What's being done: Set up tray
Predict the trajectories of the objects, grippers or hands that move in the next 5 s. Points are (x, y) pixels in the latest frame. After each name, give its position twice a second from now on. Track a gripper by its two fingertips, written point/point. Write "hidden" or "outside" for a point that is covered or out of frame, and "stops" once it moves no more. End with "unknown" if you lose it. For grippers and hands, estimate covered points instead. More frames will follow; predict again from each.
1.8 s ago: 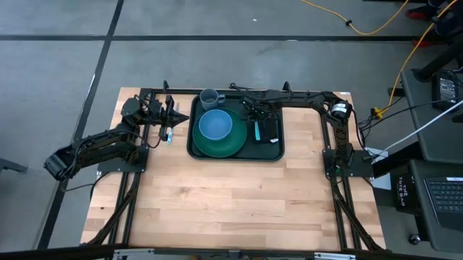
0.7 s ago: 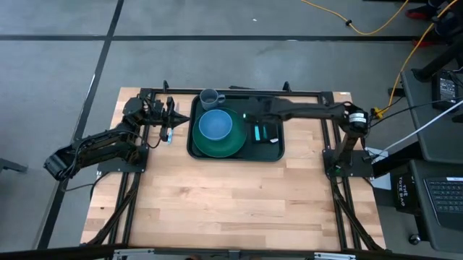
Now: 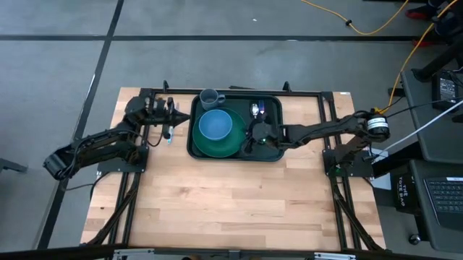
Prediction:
robot's left gripper: (190, 117)/(190, 117) (185, 112)/(185, 112) (174, 121)/(174, 121) (172, 124)/(173, 125) (165, 127)/(169, 130) (166, 132)/(171, 136) (168, 134)/(173, 137) (166, 136)/(172, 139) (167, 138)/(172, 141) (169, 140)/(171, 142) (167, 140)/(168, 140)

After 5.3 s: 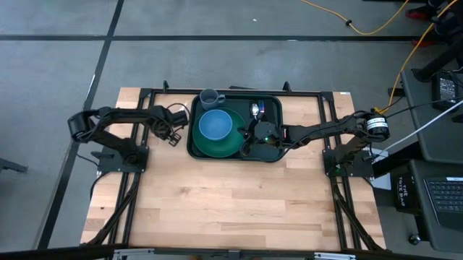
knife with light blue handle: (175, 118) (179, 107) (190, 114) (202, 122) (211, 127) (218, 128) (225, 128) (230, 127) stops
robot's left gripper: (161, 134)/(162, 135) (164, 127)/(165, 127) (182, 124)/(183, 125) (200, 130)/(200, 131) (205, 139)/(205, 140) (213, 139)/(213, 140) (217, 140)/(217, 141) (223, 139)/(223, 140) (223, 138)/(223, 139) (224, 136)/(223, 138) (223, 136)/(222, 142)
robot's right gripper: (237, 130)/(238, 129) (237, 130)/(238, 129) (236, 129)/(237, 128) (232, 130)/(233, 129) (223, 136)/(224, 135) (223, 139)/(223, 135) (222, 141)/(223, 130) (222, 141)/(223, 130) (222, 139)/(223, 132) stops

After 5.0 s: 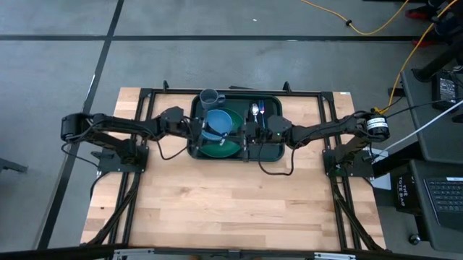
knife with light blue handle: (231, 130) (237, 125) (248, 117) hidden (266, 112) (271, 117) stops
robot's left gripper: (223, 136)/(222, 142) (208, 130)/(206, 137) (193, 126)/(193, 126) (188, 126)/(188, 126) stops
robot's right gripper: (222, 137)/(222, 135) (223, 132)/(223, 130) (234, 121)/(234, 120) (255, 112)/(256, 111) (265, 108)/(266, 108) (272, 118)/(273, 118) (271, 122)/(272, 122) stops

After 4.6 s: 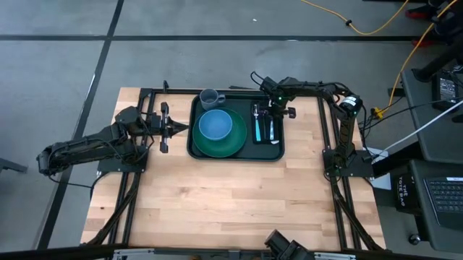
robot's left gripper: (188, 127)/(188, 127) (188, 127)/(188, 127) (188, 127)/(188, 127) (189, 127)/(189, 128) (188, 127)/(188, 128) (180, 129)/(180, 129) (181, 127)/(181, 127) (181, 123)/(181, 123) stops
robot's right gripper: (270, 122)/(272, 122) (269, 122)/(273, 122) (269, 121)/(273, 122) (271, 116)/(275, 117) (274, 106)/(277, 105) (259, 118)/(259, 118) (260, 126)/(260, 126) (261, 126)/(261, 126) (278, 133)/(278, 133) (283, 140)/(283, 139) (283, 140)/(283, 139)

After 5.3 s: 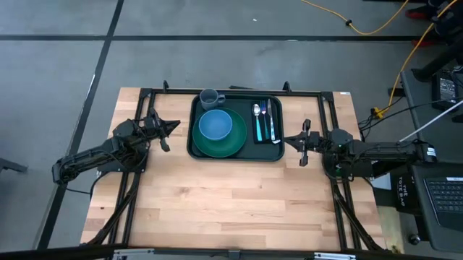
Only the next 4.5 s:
robot's right gripper: (283, 140)/(283, 139) (286, 147)/(286, 146) (289, 147)/(289, 146) stops

